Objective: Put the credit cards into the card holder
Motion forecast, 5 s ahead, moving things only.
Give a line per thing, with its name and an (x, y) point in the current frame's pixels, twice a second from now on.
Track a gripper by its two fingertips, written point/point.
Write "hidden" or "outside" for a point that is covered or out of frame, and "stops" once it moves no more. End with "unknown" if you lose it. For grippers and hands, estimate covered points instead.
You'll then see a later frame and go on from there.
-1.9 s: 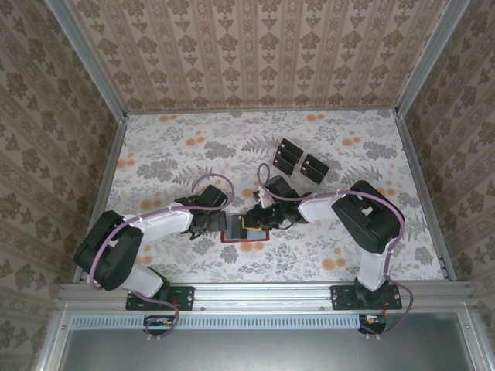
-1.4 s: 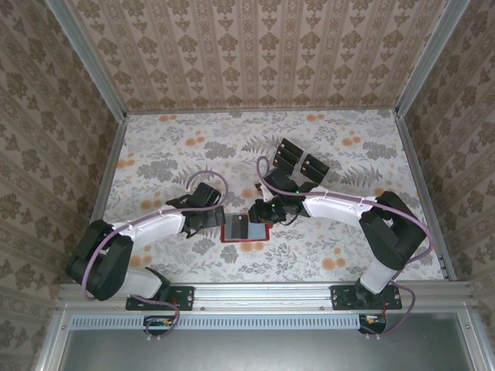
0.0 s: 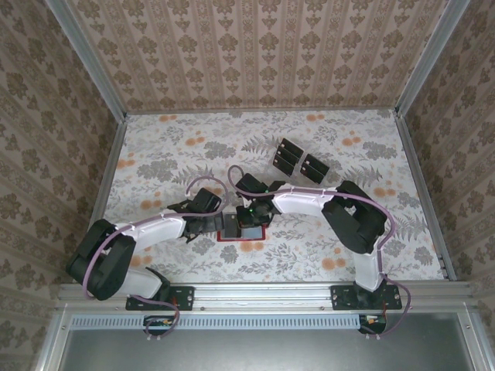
robot's left gripper: (189, 224)/(216, 221) (189, 224)/(216, 221) (186, 230)/(212, 225) (186, 230)/(212, 226) (185, 230)/(212, 226) (186, 230)/(212, 227) (183, 229)/(209, 223) (179, 228)/(206, 221) (182, 227)/(209, 220) (184, 228)/(210, 221) (190, 222)/(217, 217)
robot's right gripper: (242, 225)/(242, 225) (235, 223)/(235, 223) (244, 228)/(244, 228) (243, 229)/(243, 229) (239, 229)/(239, 229) (236, 230)/(236, 230) (239, 230)/(239, 230) (241, 228)/(241, 228) (239, 228)/(239, 228) (237, 225)/(239, 225) (252, 219)/(257, 218)

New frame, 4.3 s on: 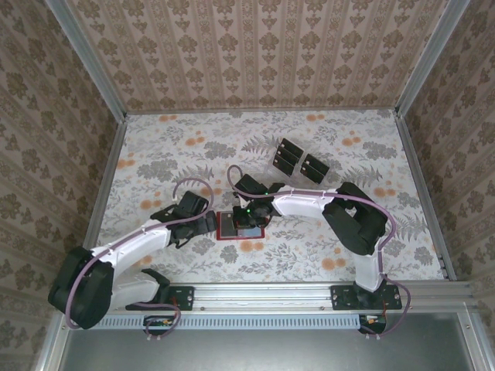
robot's left gripper: (183, 228)/(210, 221) (186, 224)/(213, 218) (198, 220)/(224, 216) (202, 216)/(229, 214) (198, 217)/(225, 215) (196, 219)/(223, 217) (194, 220)/(221, 217) (194, 221)/(221, 218) (199, 221)/(225, 219) stops
robot's right gripper: (236, 226)/(236, 226) (243, 218)/(247, 218) (258, 216)/(262, 215) (249, 216)/(255, 215) (245, 221)/(253, 219) (254, 218)/(269, 214) (260, 219)/(270, 215) (268, 218)/(269, 218) (264, 216)/(264, 216) (262, 214)/(264, 215) (269, 218)/(274, 220)

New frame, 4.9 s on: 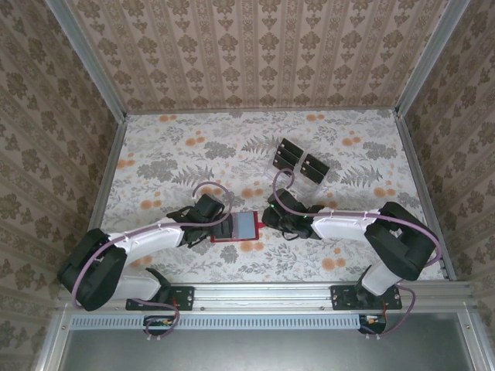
robot's left gripper: (200, 224)/(226, 222) (200, 224)/(226, 222) (200, 224)/(226, 222) (200, 224)/(226, 222) (198, 220)/(225, 218) (197, 222)/(223, 221) (199, 226)/(225, 226) (206, 225)/(232, 226) stops
robot's right gripper: (267, 216)/(272, 218) (275, 221)/(280, 223) (269, 217)/(274, 218) (247, 210)/(252, 210) (241, 217)/(251, 218) (239, 219)/(250, 220) (233, 218)/(244, 220) (233, 217)/(243, 220) (232, 216)/(243, 220) (238, 213)/(248, 217) (240, 214)/(250, 218)

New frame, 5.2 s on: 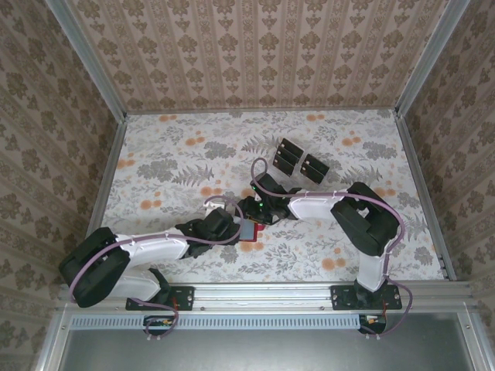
robot's left gripper: (207, 225)/(233, 228) (205, 223)/(232, 226) (198, 219)/(225, 220) (189, 219)/(217, 219) (187, 220)/(215, 219) (188, 218)/(215, 215) (194, 204)/(221, 202) (193, 201)/(220, 200) (193, 201)/(220, 200) stops
robot's right gripper: (237, 214)/(248, 218) (234, 216)/(244, 219) (227, 215)/(238, 217) (212, 214)/(223, 216) (212, 214)/(223, 216) (267, 158)/(279, 160) (279, 162)/(288, 159) (279, 161)/(287, 156) (282, 163)/(288, 159) (283, 162)/(284, 161) (280, 163)/(280, 163)

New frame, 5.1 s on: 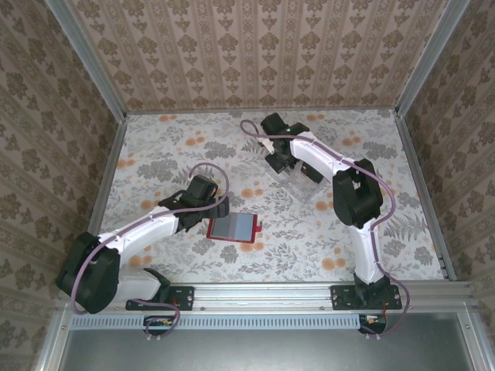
red card holder: (232, 226) (232, 226) (232, 226) (232, 226) (233, 225) (237, 221) (239, 219) (238, 218) stops
black credit card: (275, 163) (271, 154) (242, 212) (239, 220) (241, 224) (247, 220) (249, 216) (248, 213) (247, 211) (243, 209) (242, 210)
robot's left gripper: (195, 204)/(222, 204) (195, 205)/(222, 205) (185, 210)/(212, 205) (183, 211)/(210, 206) (183, 213)/(210, 208) (185, 213)/(211, 208) (199, 216)/(225, 215) (203, 216)/(229, 218) (196, 218)/(222, 220) (193, 218)/(220, 219) (192, 219)/(219, 219)
robot's right gripper: (280, 163)/(280, 163) (271, 152)/(271, 152) (244, 205)/(244, 205) (240, 216)/(240, 216) (241, 220)/(241, 220) (255, 215)/(255, 215) (255, 212)/(255, 212) (254, 212)/(254, 212) (252, 208)/(252, 208) (249, 208)/(249, 208) (247, 207)/(247, 207)

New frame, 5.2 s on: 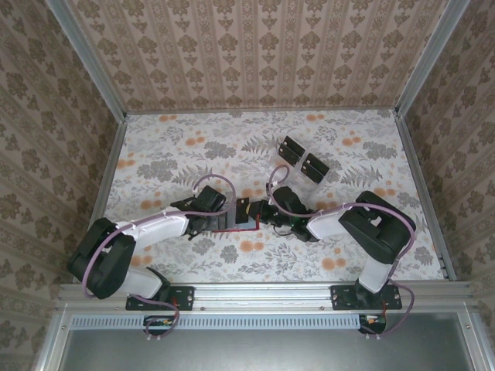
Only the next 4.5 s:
black credit card: (242, 211) (241, 211) (240, 212) (240, 214) (239, 216) (236, 216) (233, 216) stops
robot's left gripper: (192, 219)/(219, 219) (192, 219)/(219, 219) (192, 219)/(219, 219) (192, 219)/(219, 219) (192, 219)/(219, 219) (192, 219)/(219, 219) (192, 219)/(219, 219) (190, 220)/(217, 219) (185, 216)/(212, 213) (181, 220)/(208, 215)
robot's right gripper: (248, 209)/(248, 209) (247, 209)/(247, 209) (246, 211)/(246, 211) (246, 213)/(246, 213) (246, 216)/(246, 216) (243, 216)/(243, 216) (239, 216)/(239, 216) (235, 215)/(239, 217) (236, 212)/(244, 214) (241, 213)/(241, 213)

